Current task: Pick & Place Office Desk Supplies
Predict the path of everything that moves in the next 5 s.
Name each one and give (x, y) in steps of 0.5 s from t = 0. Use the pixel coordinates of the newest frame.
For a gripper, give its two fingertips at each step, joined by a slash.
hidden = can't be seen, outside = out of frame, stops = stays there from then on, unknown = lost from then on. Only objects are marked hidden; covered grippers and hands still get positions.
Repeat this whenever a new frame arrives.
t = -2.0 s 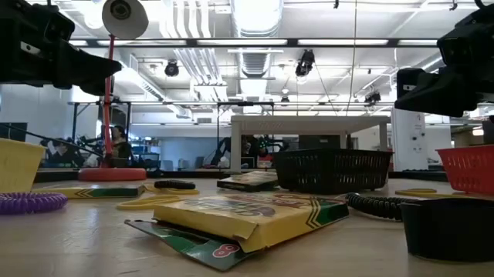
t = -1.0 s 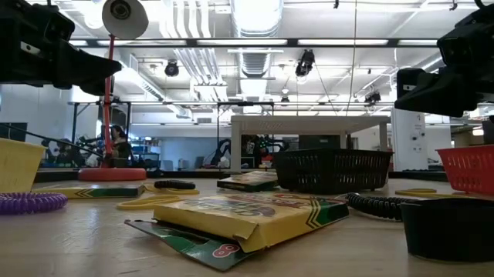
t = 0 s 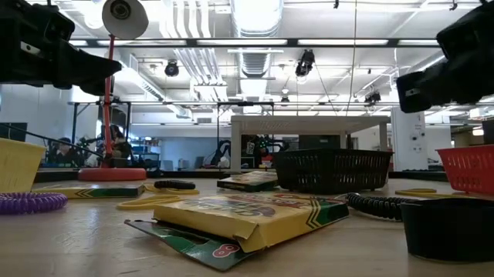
black plastic basket: (332, 171) (332, 171) (332, 171) (332, 171) (333, 170) (332, 169) (325, 146) (331, 71) (334, 74) (333, 102) (334, 108)
yellow and green crayon box: (249, 182) (249, 182) (249, 182) (249, 182) (250, 182) (251, 182) (244, 182) (229, 184) stops
robot's left gripper: (121, 68)/(119, 67) (121, 68)/(119, 67) (121, 67)/(119, 66) (121, 41)/(119, 38) (126, 59)/(125, 55) (135, 66)/(134, 64) (152, 56)/(152, 55) (169, 40)/(168, 39) (181, 34)/(180, 33) stops
robot's right gripper: (422, 81)/(422, 81) (389, 70)/(389, 70) (350, 48)/(350, 48) (322, 89)/(322, 90) (300, 145)/(307, 146) (308, 165)/(314, 164) (331, 138)/(331, 138) (356, 2)/(356, 3) (347, 72)/(347, 72) (344, 99)/(344, 99) (346, 108)/(346, 108)

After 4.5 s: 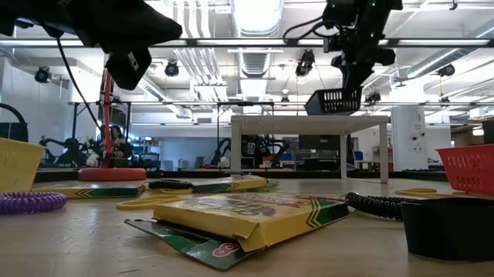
red plastic basket: (474, 170) (474, 170) (474, 170) (474, 170) (474, 170) (475, 170) (468, 163) (406, 127) (278, 64) (248, 78) (265, 101)
yellow rubber band: (431, 193) (431, 193) (431, 193) (431, 193) (431, 193) (431, 193) (431, 193) (422, 194) (400, 195) (392, 195) (392, 195)
robot's right gripper: (344, 99)/(344, 99) (346, 108)/(346, 108) (351, 105)/(348, 104) (382, 66)/(381, 71) (477, 79)/(479, 86) (471, 144)/(484, 148) outside (428, 52)/(427, 52) (257, 7)/(257, 7) (248, 72)/(248, 72) (255, 101)/(255, 101)

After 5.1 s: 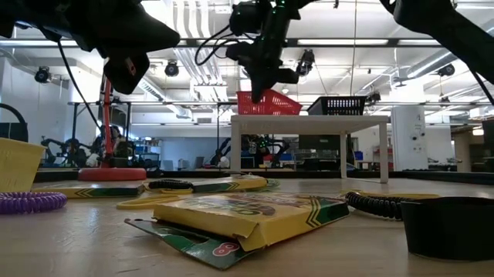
black plastic basket: (337, 107) (337, 107) (337, 107) (338, 107) (348, 106) stops
red plastic basket: (268, 104) (268, 105) (268, 105) (269, 105) (278, 106) (276, 106) (267, 107) (263, 108) stops
robot's right gripper: (255, 102)/(255, 102) (246, 93)/(254, 97) (279, 76)/(274, 78) (280, 98)/(274, 98) (279, 102)/(278, 102) (264, 100)/(264, 100) (250, 97)/(250, 96) (247, 106)/(247, 105) (244, 105)/(244, 105) (246, 79)/(249, 80) (308, 18)/(310, 24)

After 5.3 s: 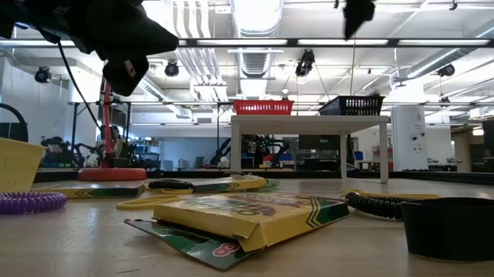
black plastic basket: (351, 106) (351, 106) (350, 106) (344, 106) (336, 106) stops
yellow plastic basket: (14, 166) (14, 166) (14, 166) (14, 166) (14, 166) (14, 166) (14, 166) (14, 166) (14, 166) (13, 162) (12, 152)
robot's left gripper: (177, 44)/(176, 43) (177, 44)/(176, 43) (177, 44)/(176, 43) (177, 44)/(176, 43) (177, 44)/(176, 43) (177, 44)/(176, 43) (156, 6)/(156, 5) outside outside outside outside
robot's right gripper: (349, 36)/(349, 43) (358, 93)/(351, 91) (355, 104)/(352, 103) (338, 100)/(338, 100) (332, 99)/(331, 99) (331, 97)/(329, 96) (306, 36)/(306, 40) outside outside outside outside

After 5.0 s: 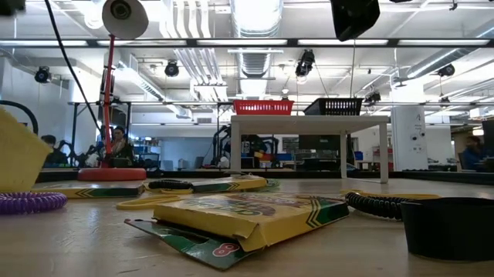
yellow plastic basket: (12, 152) (68, 100) (124, 47) (129, 51) (169, 52) (214, 58) (242, 76) (271, 93) (275, 98) stops
robot's left gripper: outside outside outside outside outside outside (149, 41)/(137, 14) (151, 38)/(140, 10) stops
robot's right gripper: outside outside outside outside outside outside (263, 39)/(263, 40) (276, 84)/(276, 84) (275, 89)/(275, 89) (272, 89)/(272, 88) (268, 73)/(267, 72)

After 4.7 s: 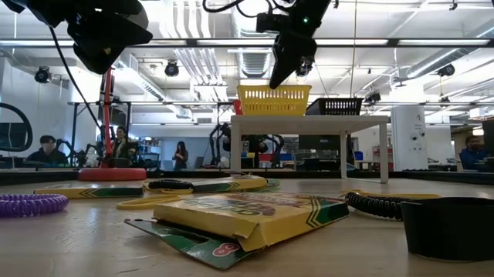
yellow rubber band: (392, 195) (392, 195) (392, 195) (382, 173) (357, 118) (332, 63) (328, 49) hidden hidden hidden hidden
robot's right gripper: (272, 87)/(271, 86) (267, 35)/(267, 37) (374, 74)/(368, 79) (368, 171)/(363, 170) (375, 208)/(374, 207) (332, 76)/(332, 76) (315, 11)/(315, 11) (316, 77)/(316, 77) (322, 104)/(322, 104) (321, 65)/(326, 69) (360, 4)/(359, 12)

